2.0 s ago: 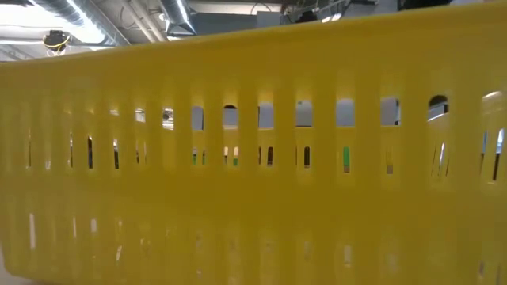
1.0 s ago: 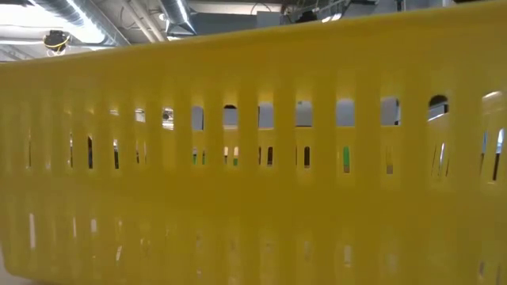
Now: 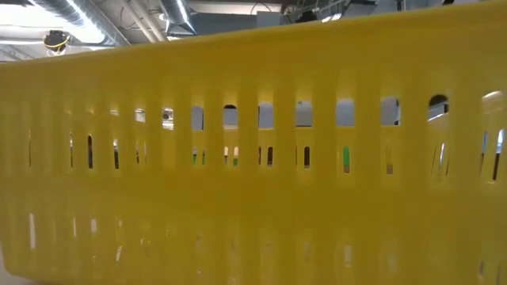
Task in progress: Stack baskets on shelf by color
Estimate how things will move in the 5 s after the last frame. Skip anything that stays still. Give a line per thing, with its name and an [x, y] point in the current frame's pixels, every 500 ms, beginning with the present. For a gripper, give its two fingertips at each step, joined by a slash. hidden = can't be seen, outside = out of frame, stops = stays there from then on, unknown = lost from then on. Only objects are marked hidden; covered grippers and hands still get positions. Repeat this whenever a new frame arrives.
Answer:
green slotted plastic basket: hidden hidden hidden hidden [350, 112] [349, 120] [348, 135] [347, 147] stops
left gripper: outside outside outside outside [198, 8]/[204, 9] [203, 25]/[209, 25] [205, 37]/[212, 36] stops
right gripper: [467, 158]/[477, 158] [471, 158]/[478, 158] [432, 135]/[438, 135] [404, 122]/[411, 122] [377, 110]/[383, 110] [364, 112]/[370, 112] [362, 124]/[372, 124] [358, 104]/[370, 104] [370, 97]/[383, 97] [387, 93]/[400, 93] [405, 101]/[418, 101]

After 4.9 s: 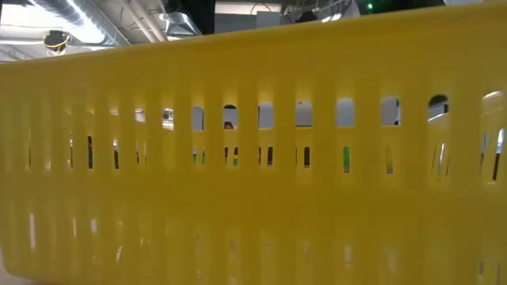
black slotted plastic basket: [479, 176] [479, 176] [479, 176] [479, 176] hidden hidden [298, 121] [295, 125] [293, 137] [292, 148] [292, 148]
left gripper: [204, 39]/[212, 38] [205, 39]/[213, 38] [205, 39]/[213, 38] [205, 39]/[213, 38] [205, 39]/[213, 38] [205, 39]/[213, 38] [206, 39]/[214, 38] [206, 39]/[214, 38] [206, 39]/[214, 38] [205, 39]/[213, 38] [161, 48]/[172, 47]
right gripper: [400, 91]/[414, 91] [422, 139]/[436, 139] [434, 164]/[446, 164] [424, 164]/[430, 164] [378, 141]/[384, 141] [348, 127]/[355, 127] [323, 115]/[330, 115] [317, 120]/[323, 120] [316, 124]/[325, 124] [313, 109]/[325, 109] [299, 51]/[311, 51]

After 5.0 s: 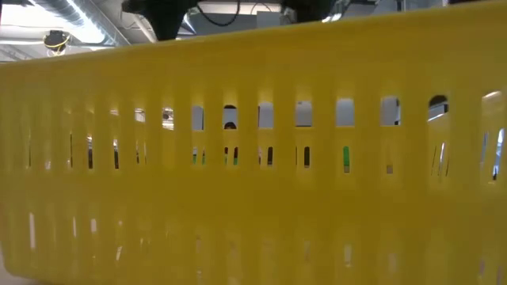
yellow slotted plastic basket: [273, 158] [273, 158] [273, 158] [273, 158] [275, 156] [275, 148] [269, 131] [284, 101] [299, 70] [309, 40] [299, 22]
left gripper: [161, 48]/[172, 47] [164, 62]/[180, 61] [167, 77]/[187, 75] [174, 93]/[199, 89] [196, 117]/[221, 114] [196, 130]/[218, 127] [180, 132]/[198, 125] [210, 96]/[225, 92] [241, 61]/[251, 58] [266, 28]/[273, 27] [268, 9]/[275, 8]

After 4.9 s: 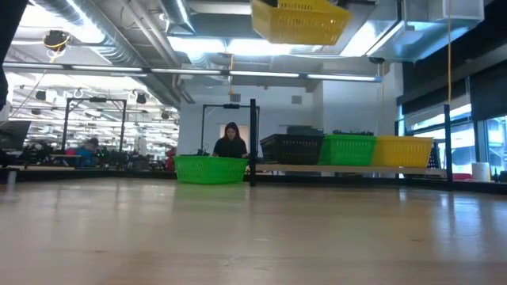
yellow slotted plastic basket: [300, 21] [296, 25] [292, 28] [291, 29] [293, 29] [293, 28] [293, 29] [294, 30] [294, 30] [295, 29] [298, 28]
left gripper: [269, 8]/[276, 7] [266, 12]/[273, 11] [264, 15]/[270, 14] [264, 17]/[270, 16] [266, 15]/[271, 14] [267, 11]/[273, 11] [267, 13]/[273, 12] [268, 13]/[273, 12] [269, 13]/[274, 12] stops
right gripper: outside outside [317, 9]/[324, 6] [307, 14]/[312, 6] [300, 18]/[306, 12] [297, 15]/[311, 18] [296, 17]/[312, 21] [297, 17]/[313, 21] [297, 17]/[314, 21] [299, 16]/[315, 18] [302, 16]/[317, 19]

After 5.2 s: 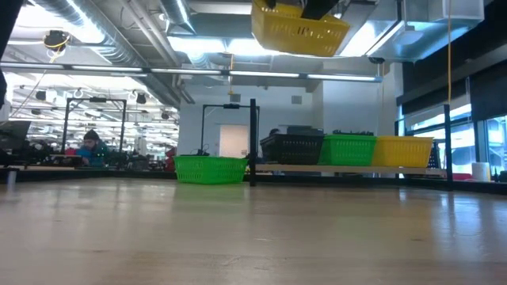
yellow slotted plastic basket: [299, 28] [295, 31] [298, 32] [322, 27] [360, 36] [384, 75] [388, 106] [392, 125] [393, 138] [396, 146] [398, 148]
left gripper: [269, 8]/[276, 8] outside outside outside outside outside outside outside outside outside [196, 38]/[203, 38]
right gripper: [302, 17]/[318, 20] [304, 19]/[320, 21] [313, 19]/[328, 21] [341, 14]/[352, 14] [383, 24]/[391, 23] [406, 65]/[413, 65] [408, 99]/[414, 98] [410, 118]/[417, 117] [407, 122]/[416, 122] [392, 112]/[404, 113] [367, 86]/[376, 87]

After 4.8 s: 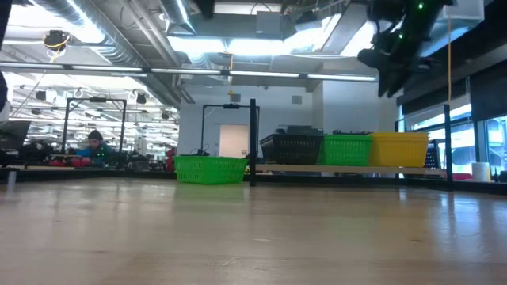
green slotted plastic basket: [210, 169] [210, 169] [210, 169] [210, 169] [210, 169] [210, 169] [207, 169] [193, 168] [185, 152] [205, 141] [222, 167]
left gripper: [206, 18]/[212, 18] [182, 69]/[189, 69] [182, 102]/[190, 102] [182, 135]/[190, 134] [182, 153]/[189, 152] [180, 160]/[187, 160] [177, 164]/[182, 164] [161, 158]/[167, 158] [158, 139]/[165, 139] [182, 132]/[190, 131] [192, 155]/[203, 154]
right gripper: [379, 97]/[390, 97] [349, 69]/[355, 72] [347, 64]/[353, 69] [345, 60]/[350, 65] stops

